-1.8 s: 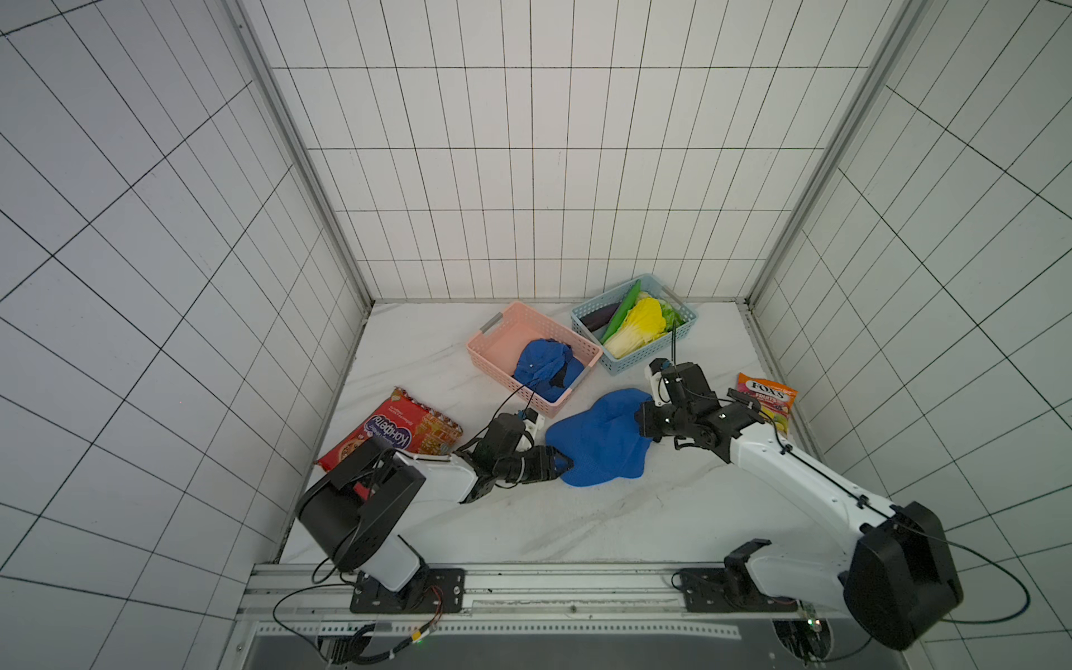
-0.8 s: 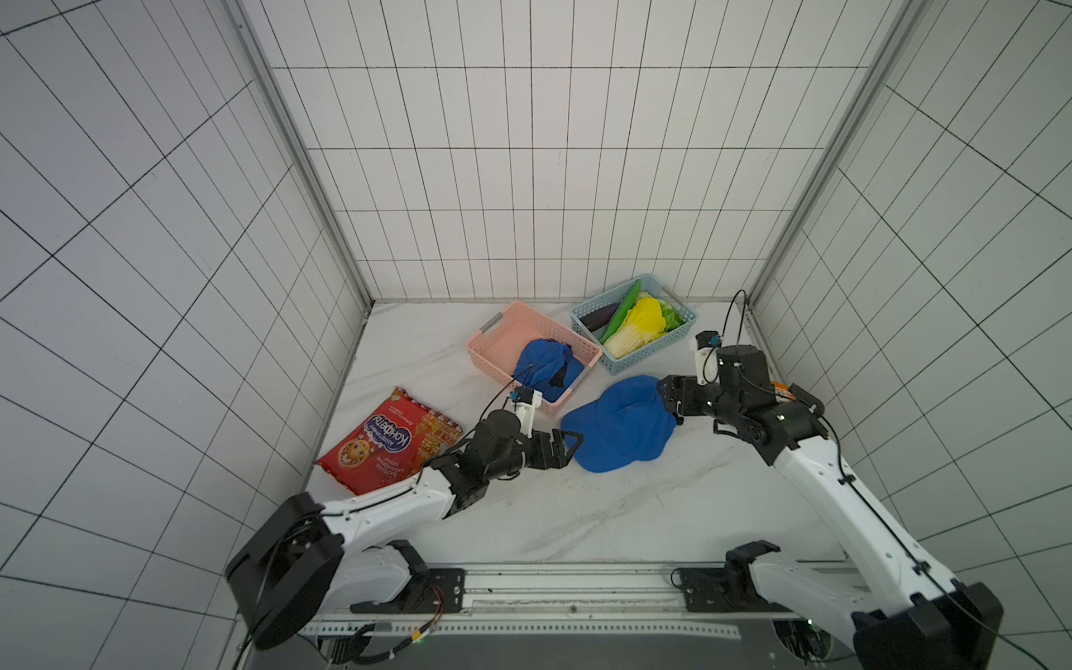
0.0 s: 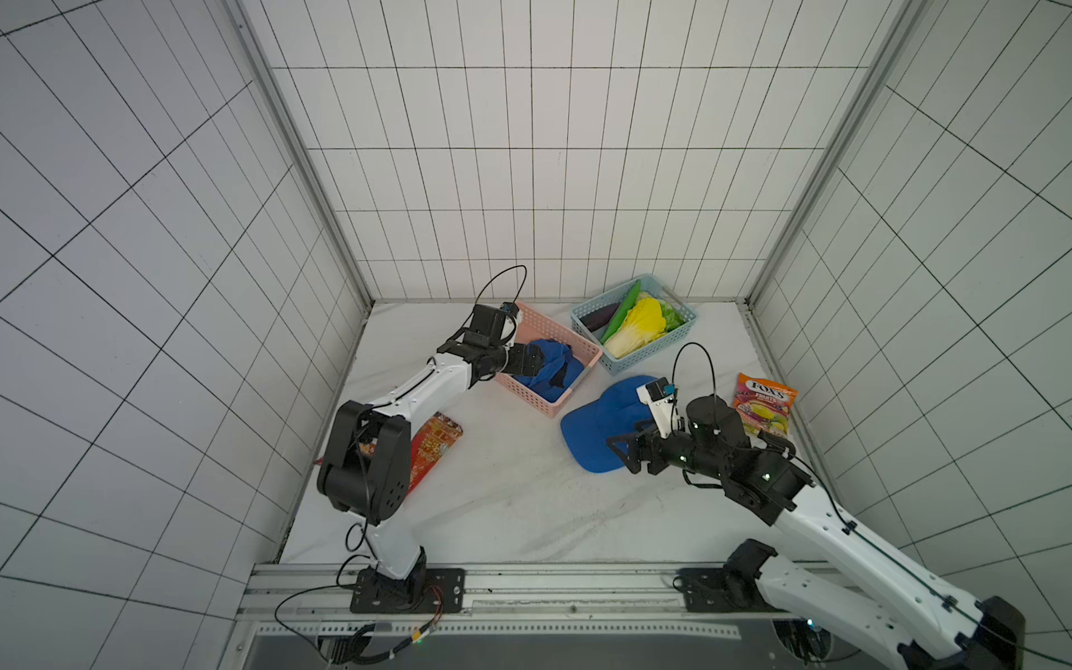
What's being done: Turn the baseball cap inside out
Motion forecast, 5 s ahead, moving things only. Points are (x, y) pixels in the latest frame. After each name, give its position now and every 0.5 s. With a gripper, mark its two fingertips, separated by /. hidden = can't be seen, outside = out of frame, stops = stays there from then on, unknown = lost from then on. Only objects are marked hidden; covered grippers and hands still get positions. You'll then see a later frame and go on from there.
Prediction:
blue baseball cap: (546, 368) (544, 370) (540, 362) (535, 353) (529, 344) (545, 358) (576, 402) (587, 428) (587, 434) (594, 434) (607, 427)
robot's left gripper: (507, 355)/(542, 360) (505, 354)/(537, 356) (521, 363)/(541, 362) (540, 361)/(541, 361) (536, 323)/(536, 323) (539, 328)/(540, 329) (591, 395)/(592, 396) (595, 407)/(596, 408) (602, 407)/(602, 408) (608, 407)/(608, 408) (610, 400)/(610, 401)
robot's right gripper: (606, 442)/(632, 426) (616, 441)/(645, 428) (622, 446)/(653, 435) (627, 446)/(659, 436) (633, 439)/(668, 432) (643, 417)/(673, 412) (641, 397)/(654, 392) (636, 405)/(641, 400) (638, 408)/(641, 403) stops

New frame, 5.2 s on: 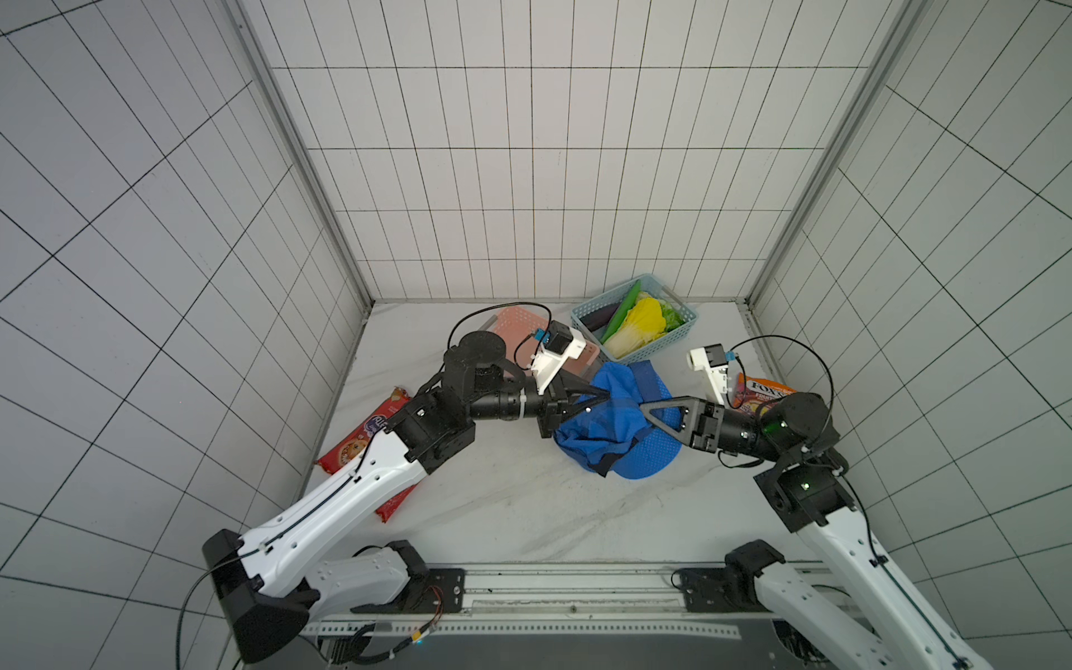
robot's left gripper: (606, 394)/(606, 395) (558, 374)/(583, 404) (614, 406)/(639, 454) (624, 407)/(634, 424) (610, 403)/(611, 404) (600, 397)/(601, 398) (566, 400)/(585, 418) (590, 401)/(621, 434) (580, 398)/(617, 427) (586, 406)/(624, 439) (561, 384)/(602, 410)

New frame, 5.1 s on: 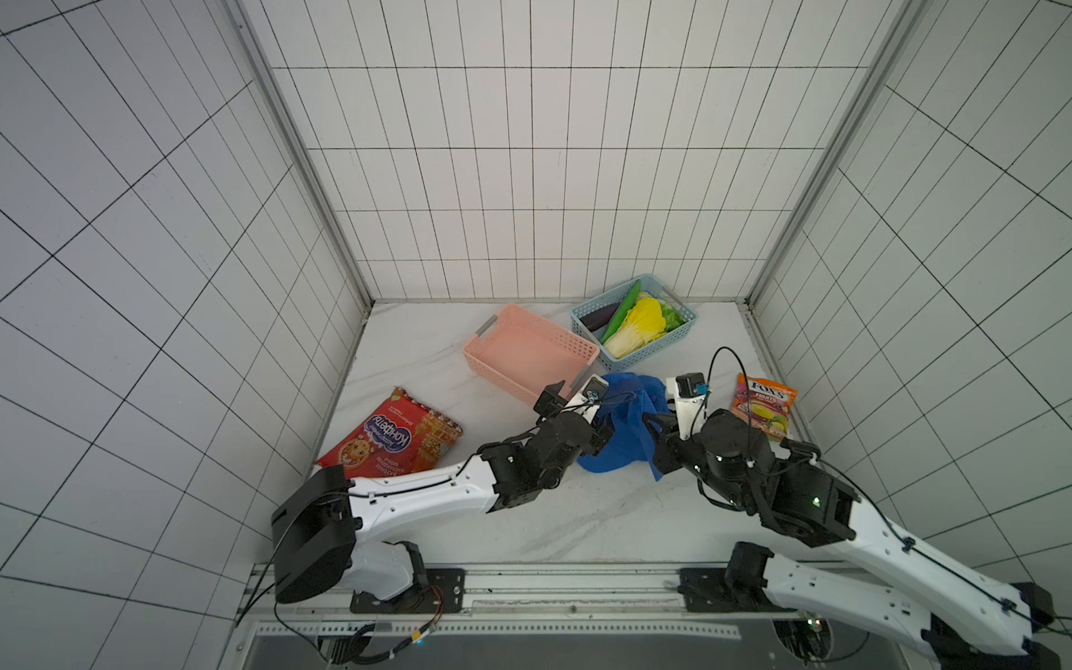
blue baseball cap: (632, 419) (638, 420) (641, 424) (637, 434) (632, 445) (621, 464) (625, 452) (620, 436) (618, 439) (615, 441) (596, 474)
robot's left gripper: (564, 384)/(605, 411) (593, 372)/(633, 401) (600, 378)/(608, 385) (594, 382)/(609, 402) (608, 420)/(608, 422) (627, 471)/(627, 472) (591, 437)/(600, 456) (541, 401)/(569, 440) (567, 416)/(585, 444) (587, 456)/(587, 458) (589, 452)/(589, 453)
robot's right gripper: (643, 417)/(645, 416) (646, 420)/(647, 420) (645, 424)/(647, 424) (639, 431)/(640, 431) (642, 431)/(643, 431) (626, 449)/(626, 448) (635, 438)/(636, 437) (636, 417)/(637, 417) (631, 419)/(632, 419) (628, 414)/(628, 415) (634, 405)/(650, 415)

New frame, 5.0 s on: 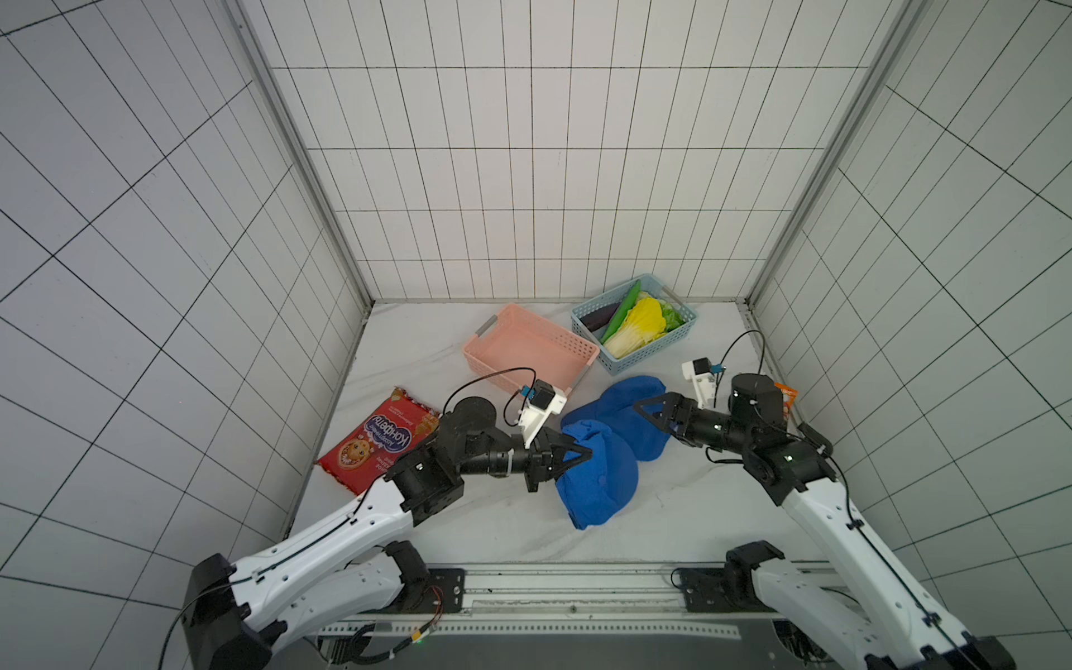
blue baseball cap: (596, 474) (572, 471) (581, 470) (586, 469) (588, 468) (590, 467) (592, 466) (594, 465) (601, 449) (611, 425) (613, 420)
robot's left gripper: (589, 452)/(589, 453) (583, 444)/(584, 445) (593, 447)/(594, 448) (596, 446)/(597, 447) (593, 442)/(594, 443) (592, 443)/(600, 452) (558, 416)/(572, 423) (575, 422)/(578, 422) (544, 416)/(548, 415) (568, 455)/(579, 467) (608, 458)/(617, 468)
robot's right gripper: (634, 405)/(651, 415) (660, 406)/(670, 418) (608, 422)/(616, 435) (589, 423)/(593, 431) (589, 425)/(592, 434) (582, 431)/(582, 431) (588, 435)/(588, 436) (589, 435)/(589, 435) (614, 423)/(614, 423) (624, 395)/(624, 395) (622, 388)/(622, 388)

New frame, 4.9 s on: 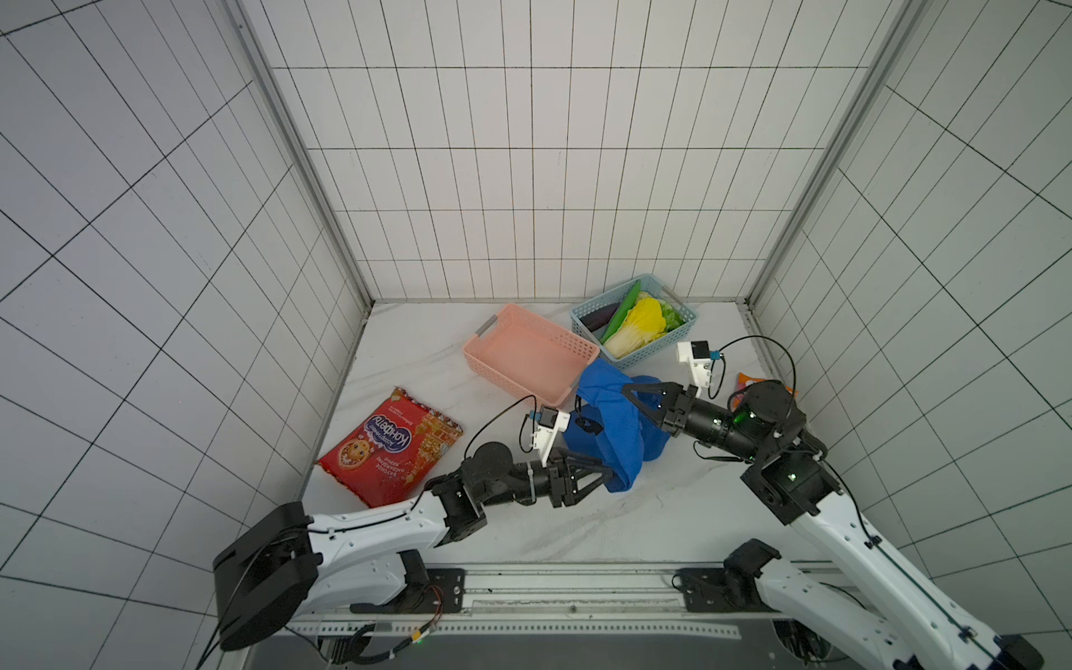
blue baseball cap: (611, 420) (617, 418) (608, 421) (601, 433) (633, 415) (630, 413) (627, 410) (621, 413) (601, 434) (583, 451) (581, 457)
robot's left gripper: (601, 463)/(610, 473) (625, 446)/(629, 449) (573, 443)/(573, 443) (547, 447)/(548, 447) (574, 440)/(585, 453) (618, 451)/(623, 470) (612, 436)/(611, 449) (598, 433)/(595, 443) (578, 414)/(578, 414) (576, 424)/(576, 425) (591, 437)/(591, 437)
robot's right gripper: (622, 388)/(622, 388) (626, 387)/(626, 387) (639, 379)/(639, 379) (633, 389)/(633, 389) (639, 371)/(639, 371) (640, 359)/(640, 359) (647, 361)/(647, 361) (646, 366)/(645, 366) (650, 383)/(649, 390) (654, 427)/(670, 407) (602, 468)/(610, 431)

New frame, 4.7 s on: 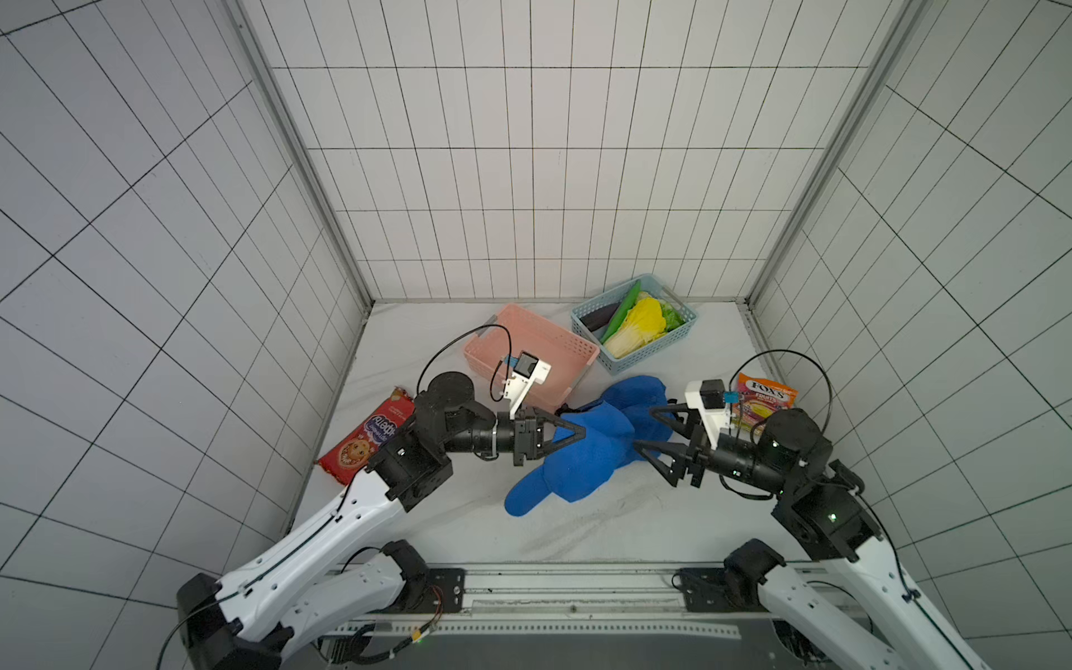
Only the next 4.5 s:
blue baseball cap: (576, 457) (584, 457) (594, 454) (613, 424) (618, 405) (647, 404) (637, 430) (617, 470) (604, 496) (603, 497)
robot's left gripper: (582, 432)/(583, 433) (591, 438)/(591, 439) (537, 403)/(556, 406) (536, 450)/(551, 451) (579, 461)/(595, 474) (593, 438)/(600, 447) (575, 457)/(575, 458) (564, 477)/(564, 476) (550, 478)/(551, 477) (550, 479)/(550, 478)
robot's right gripper: (632, 444)/(646, 412) (592, 470)/(595, 450) (606, 436)/(606, 436) (644, 388)/(644, 388) (637, 377)/(637, 377) (661, 375)/(661, 375) (676, 402)/(676, 402) (664, 459)/(682, 462) (643, 474)/(667, 475) (627, 474)/(646, 474)

